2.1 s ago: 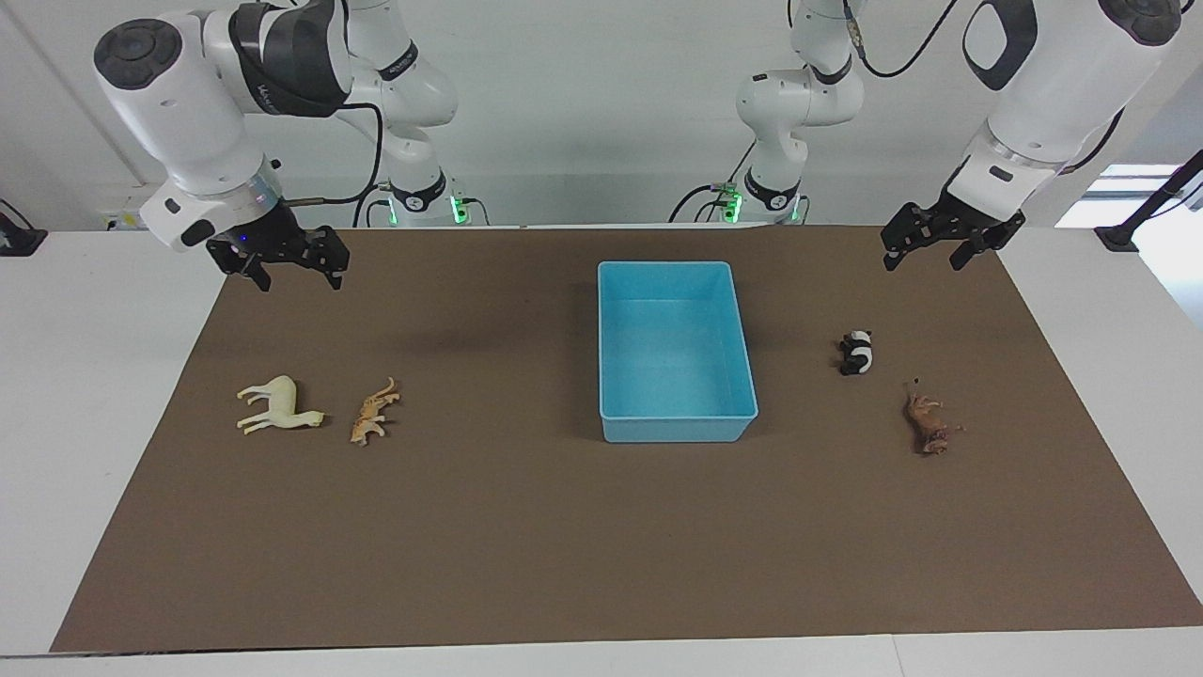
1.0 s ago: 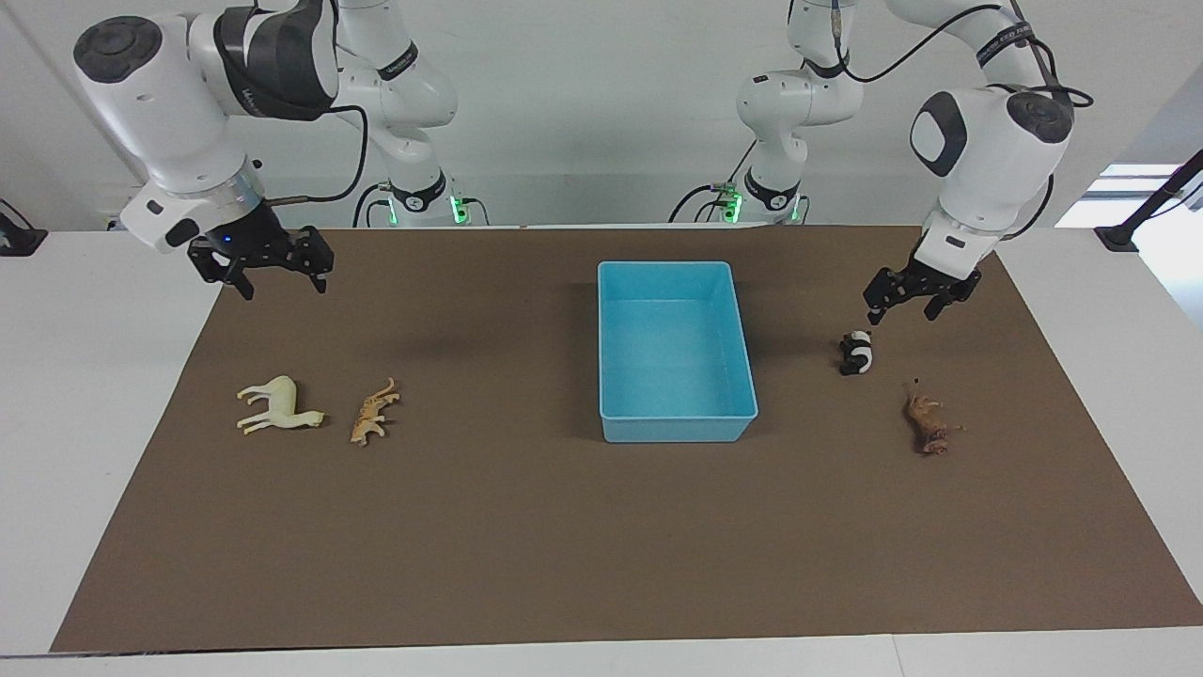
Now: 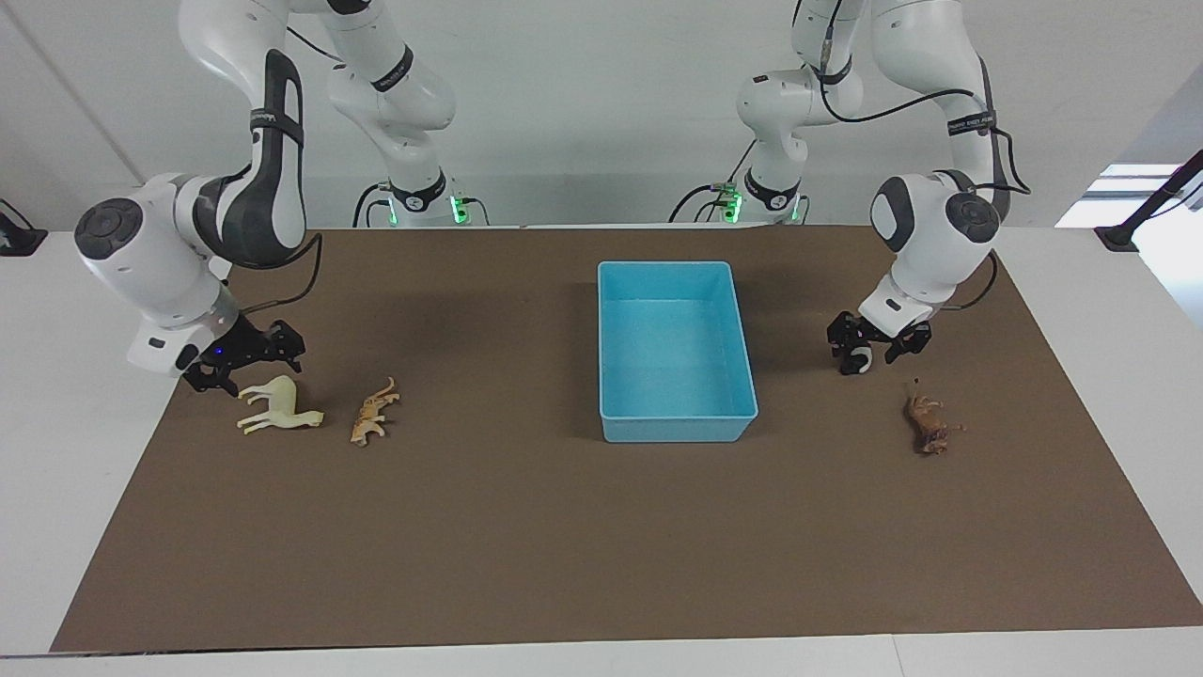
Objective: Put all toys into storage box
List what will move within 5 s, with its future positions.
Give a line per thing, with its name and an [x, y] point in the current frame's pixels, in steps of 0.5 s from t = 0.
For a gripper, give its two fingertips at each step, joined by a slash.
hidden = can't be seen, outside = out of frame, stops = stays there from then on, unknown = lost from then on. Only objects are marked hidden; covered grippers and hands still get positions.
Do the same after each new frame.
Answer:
black and white toy panda: [857, 352] [857, 352] [857, 352] [857, 352] [843, 342] [790, 316] [743, 330] [697, 344] stops
cream toy horse: [278, 406] [278, 406] [278, 406] [278, 406] [278, 407] [279, 408] [282, 408] [285, 408] [435, 390] [584, 344] [660, 346]
robot's left gripper: [836, 354]/[884, 359] [833, 357]/[881, 361] [833, 358]/[880, 362] [839, 360]/[866, 363] [852, 356]/[872, 356] [754, 323]/[775, 317] [682, 324]/[718, 310] [749, 340]/[796, 323] [899, 362]/[953, 350] [942, 409]/[993, 394] [917, 417]/[964, 403]
robot's right gripper: [246, 403]/[304, 381] [263, 399]/[317, 381] [251, 393]/[305, 377] [252, 392]/[307, 381] [253, 397]/[307, 385] [269, 403]/[297, 397] [249, 399]/[275, 393] [292, 394]/[321, 393] [472, 364]/[497, 369] [611, 324]/[636, 329] [660, 335]/[684, 340]

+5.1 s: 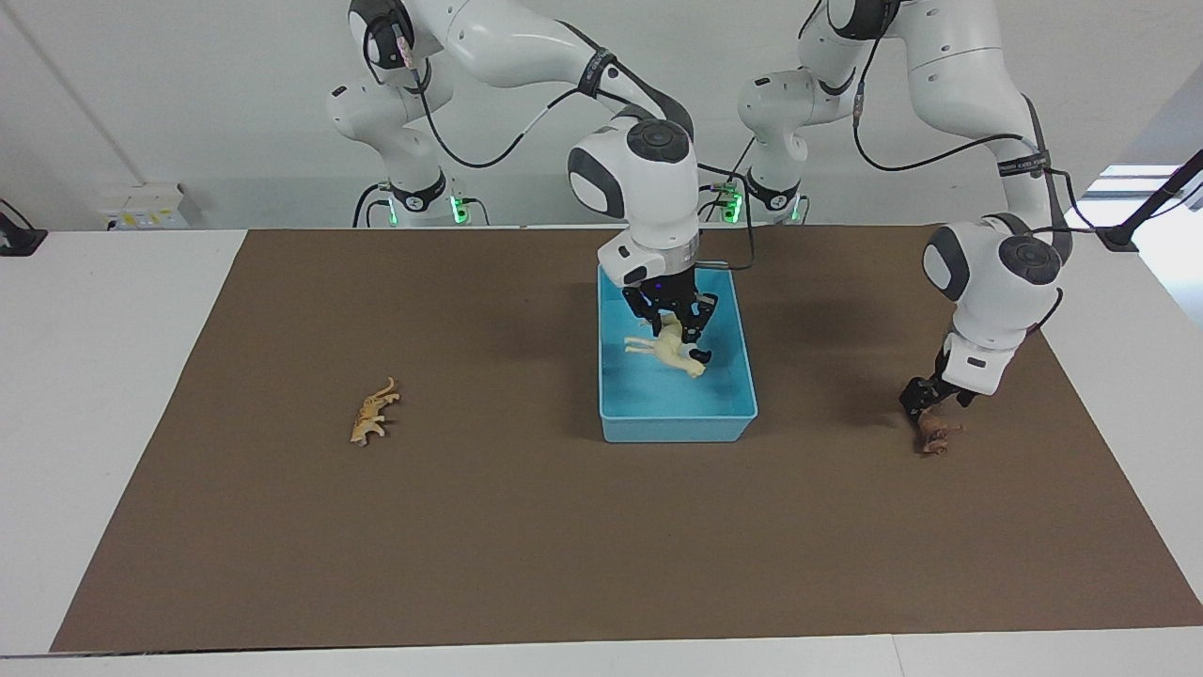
cream toy horse: [667, 348] [688, 370] [701, 372] stops
brown toy lion: [929, 423] [929, 423] [937, 421] [913, 393] [801, 320] [696, 326] [628, 367] stops
orange toy tiger: [372, 414] [372, 414] [372, 414] [372, 414] [372, 414] [372, 414] [372, 414] [370, 414] [362, 413] [380, 402] [515, 358]
robot's left gripper: [916, 416]/[963, 402] [905, 413]/[949, 400] [919, 414]/[934, 409] [914, 394]/[919, 393] [765, 316]/[769, 314] [688, 303]/[712, 289] [702, 297]/[743, 274] [842, 281]/[892, 264] [882, 257]/[940, 248] stops
robot's right gripper: [659, 335]/[685, 341] [623, 334]/[677, 348] [499, 353]/[558, 364] [357, 384]/[415, 389] [339, 395]/[391, 399] [336, 404]/[387, 408] [334, 404]/[384, 409] [341, 407]/[381, 410] [347, 411]/[368, 411] [353, 394]/[374, 394] [504, 346]/[525, 350]

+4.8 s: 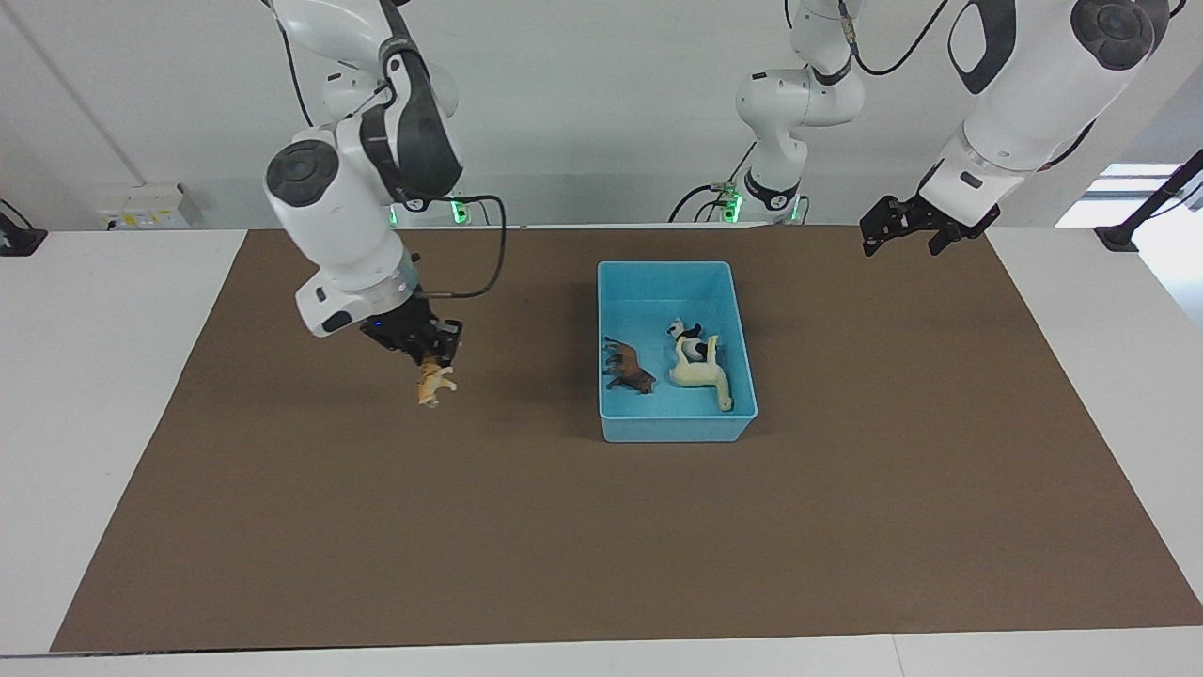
orange toy tiger: [434, 378] [620, 335] [654, 380] [674, 400] stops
robot's right gripper: [424, 362]/[446, 365] [611, 323]/[632, 325] [626, 321]/[662, 326] [581, 328]/[636, 336] [419, 321]/[481, 319] [319, 289]/[383, 283] [288, 257]/[353, 253] [275, 264]/[341, 262] [257, 264]/[325, 263] stops

